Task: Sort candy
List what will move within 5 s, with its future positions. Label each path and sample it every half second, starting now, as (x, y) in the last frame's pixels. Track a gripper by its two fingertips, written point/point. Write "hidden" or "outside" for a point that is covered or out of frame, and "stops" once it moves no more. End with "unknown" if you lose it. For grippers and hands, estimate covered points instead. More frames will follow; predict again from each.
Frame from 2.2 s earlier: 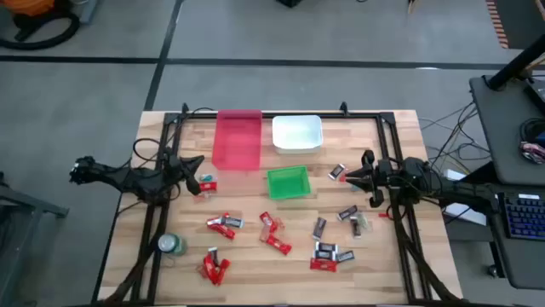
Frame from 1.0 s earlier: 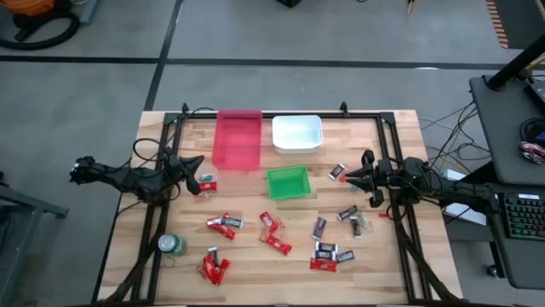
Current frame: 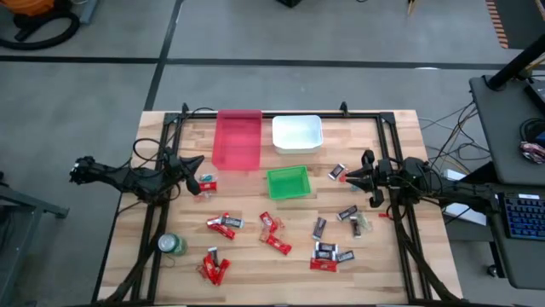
pink candy in clear wrapper: (202, 196) (202, 196) (202, 196) (202, 196) hidden hidden hidden hidden (230, 140) hidden hidden
robot's left gripper: (204, 157)/(204, 157) (205, 155)/(205, 155) (218, 180)/(218, 180) (224, 188)/(224, 188) (205, 196)/(206, 200) (199, 193)/(202, 199) (205, 198)/(205, 199) (229, 184)/(229, 184) (236, 134)/(236, 134) stops

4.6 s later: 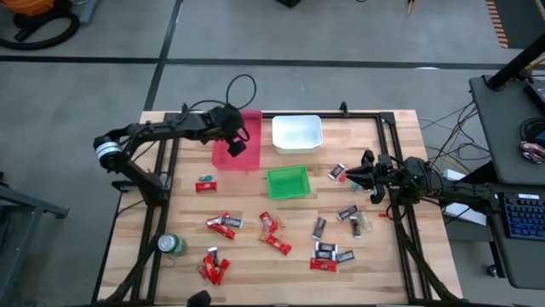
robot's left gripper: (235, 132)/(235, 132) (237, 131)/(238, 134) (241, 139)/(243, 143) (254, 174)/(254, 178) (250, 188)/(251, 192) (232, 172)/(234, 176) stops
robot's right gripper: (344, 177)/(344, 174) (344, 177)/(344, 174) (344, 174)/(343, 172) (341, 169)/(341, 167) (334, 171)/(336, 170) (341, 175)/(343, 173) (342, 186)/(343, 183) (337, 213)/(335, 204) (328, 225)/(321, 212) (325, 228)/(317, 217) (324, 229)/(318, 221)

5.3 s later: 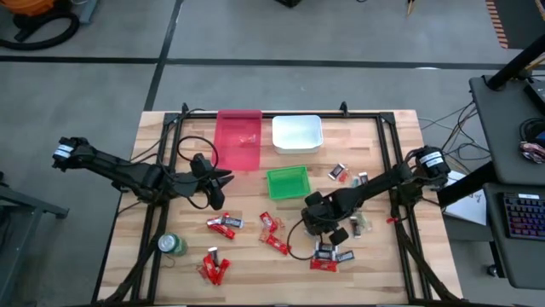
robot's left gripper: (232, 173)/(234, 176) (234, 172)/(235, 175) (234, 173)/(236, 176) (236, 174)/(238, 178) (239, 177)/(241, 180) (247, 192)/(249, 195) (250, 193)/(252, 196) stops
robot's right gripper: (321, 226)/(318, 223) (318, 221)/(318, 221) (316, 221)/(316, 221) (310, 222)/(310, 222) (300, 214)/(300, 214) (305, 222)/(305, 222) (313, 220)/(313, 219) (311, 229)/(307, 216) (310, 228)/(307, 219) (309, 226)/(308, 223) (309, 223)/(309, 223)

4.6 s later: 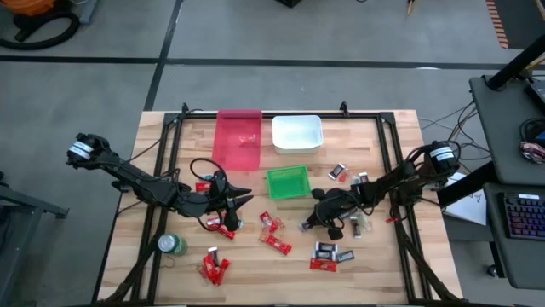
dark brown chocolate bar: (310, 223) (310, 223) (311, 223) (305, 207) (295, 184) (289, 182) stops
robot's left gripper: (252, 192)/(253, 196) (252, 192)/(253, 196) (252, 192)/(253, 196) (252, 192)/(253, 196) (252, 191)/(254, 195) (252, 191)/(254, 195) (252, 191)/(254, 195) (246, 196)/(248, 199) (238, 205)/(240, 208) (228, 199)/(231, 201) (216, 192)/(216, 196)
robot's right gripper: (309, 226)/(308, 223) (309, 223)/(309, 223) (307, 222)/(307, 222) (304, 209)/(304, 209) (292, 183)/(292, 183) (285, 182)/(285, 182) (284, 184)/(284, 178) (285, 183)/(286, 175) stops

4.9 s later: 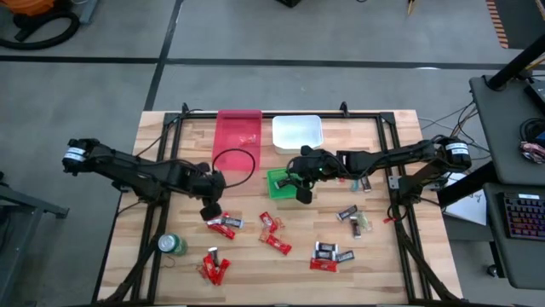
robot's left gripper: (217, 192)/(218, 196) (207, 188)/(209, 192) (206, 179)/(210, 187) (211, 179)/(217, 188) (211, 180)/(216, 189) (206, 181)/(212, 189) (206, 183)/(211, 192) (209, 188)/(211, 191) (216, 193)/(217, 194) (223, 195)/(223, 195) (243, 198)/(243, 198)
robot's right gripper: (285, 181)/(286, 173) (285, 182)/(286, 174) (285, 182)/(286, 174) (287, 183)/(288, 175) (287, 183)/(288, 175) (287, 183)/(288, 175) (287, 183)/(288, 175) (287, 183)/(288, 175) (288, 186)/(288, 178) (288, 190)/(288, 182) (277, 203)/(275, 194)

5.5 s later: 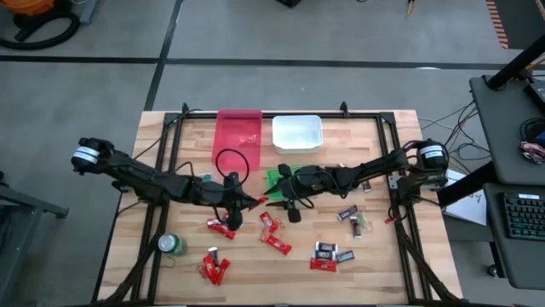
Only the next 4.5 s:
red KitKat bar: (258, 203) (265, 204) (267, 205) (267, 204) (272, 197) (279, 157) hidden hidden (300, 139) (300, 139)
robot's left gripper: (258, 203)/(258, 203) (266, 204)/(266, 204) (266, 204)/(266, 204) (267, 204)/(267, 204) (266, 203)/(266, 204) (251, 170)/(253, 176) (237, 142)/(240, 148) (238, 145)/(242, 150) (232, 150)/(236, 155) (213, 168)/(216, 174)
robot's right gripper: (266, 204)/(264, 195) (267, 207)/(265, 198) (268, 209)/(266, 200) (268, 208)/(266, 202) (267, 203)/(267, 201) (272, 159)/(272, 158) (295, 124)/(296, 124) (297, 126)/(300, 123) (296, 127)/(302, 122) (292, 134)/(296, 128)

